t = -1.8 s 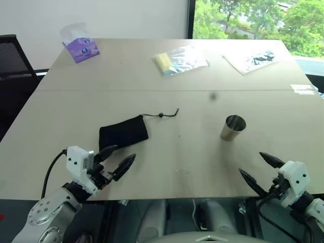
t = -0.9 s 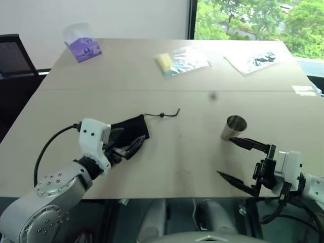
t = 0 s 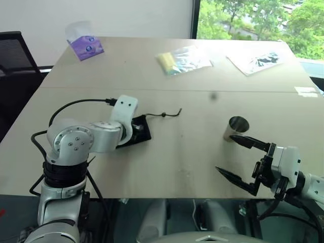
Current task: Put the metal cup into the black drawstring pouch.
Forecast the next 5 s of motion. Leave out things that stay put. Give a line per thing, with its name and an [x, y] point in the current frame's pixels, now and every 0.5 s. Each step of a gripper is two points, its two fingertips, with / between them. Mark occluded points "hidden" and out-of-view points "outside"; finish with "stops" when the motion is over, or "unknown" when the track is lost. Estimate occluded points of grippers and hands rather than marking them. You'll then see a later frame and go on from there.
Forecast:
black drawstring pouch: [125, 133] [125, 133] [125, 133] [125, 133] [122, 133] [119, 134] [127, 127] [142, 116] [151, 109] stops
left gripper: [128, 124]/[140, 129] [130, 116]/[138, 119] [150, 105]/[156, 107] [139, 113]/[149, 114] [130, 122]/[140, 124] [124, 130]/[131, 135] [132, 125]/[137, 130] [145, 113]/[149, 120] [148, 106]/[155, 117] [141, 116]/[147, 123] [143, 112]/[147, 115]
right gripper: [215, 167]/[229, 136] [214, 167]/[229, 137] [216, 166]/[232, 137] [216, 167]/[231, 137] [217, 167]/[231, 137] [218, 167]/[232, 138] [216, 164]/[231, 136] [213, 161]/[230, 133] [212, 160]/[228, 132] [212, 161]/[227, 133] [212, 164]/[228, 136]

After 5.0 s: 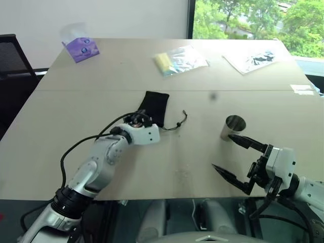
black drawstring pouch: [153, 109] [154, 108] [157, 105] [164, 103] [173, 108] [178, 111] [182, 111] [187, 112] [188, 113] [186, 111] [182, 111]
metal cup: [234, 128] [234, 128] [234, 128] [234, 128] [234, 128] [234, 129] [229, 127] [217, 123] [200, 122] [190, 124] [184, 120]
left gripper: [143, 112]/[147, 115] [145, 108]/[150, 111] [151, 102]/[158, 106] [161, 102]/[171, 108] [174, 106]/[184, 115] [181, 108]/[191, 117] [187, 107]/[194, 114] [192, 109]/[196, 115] [195, 114]/[195, 120] [194, 118]/[193, 123] [185, 114]/[184, 118]
right gripper: [212, 164]/[228, 136] [212, 163]/[228, 135] [213, 157]/[232, 133] [239, 115]/[261, 96] [250, 107]/[273, 92] [240, 124]/[259, 111] [231, 130]/[242, 120] [223, 126]/[226, 120] [204, 127]/[208, 123] [190, 127]/[196, 123] [188, 121]/[199, 113]

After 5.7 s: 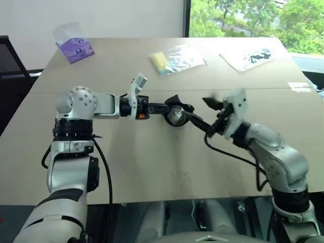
black drawstring pouch: [177, 110] [174, 112] [170, 113] [172, 112] [184, 117] [195, 115] [213, 85] [191, 93] [182, 100] [178, 102] [178, 102]
metal cup: [176, 115] [173, 116] [168, 118] [169, 115] hidden hidden hidden hidden hidden hidden hidden
left gripper: [171, 107]/[171, 110] [168, 109]/[167, 112] [164, 110]/[163, 114] [170, 103]/[171, 108] [199, 84]/[201, 95] [216, 70]/[218, 78] [214, 49]/[217, 52] [198, 75]/[200, 79] [196, 85]/[198, 89] [180, 101]/[187, 109] [146, 111]/[162, 122]
right gripper: [184, 112]/[202, 98] [189, 115]/[202, 102] [195, 113]/[202, 106] [206, 104]/[208, 101] [209, 92]/[212, 89] [215, 70]/[218, 68] [233, 13]/[236, 10] [264, 7]/[267, 6] [281, 52]/[284, 49] [267, 122]/[274, 118] [254, 145]/[273, 136]

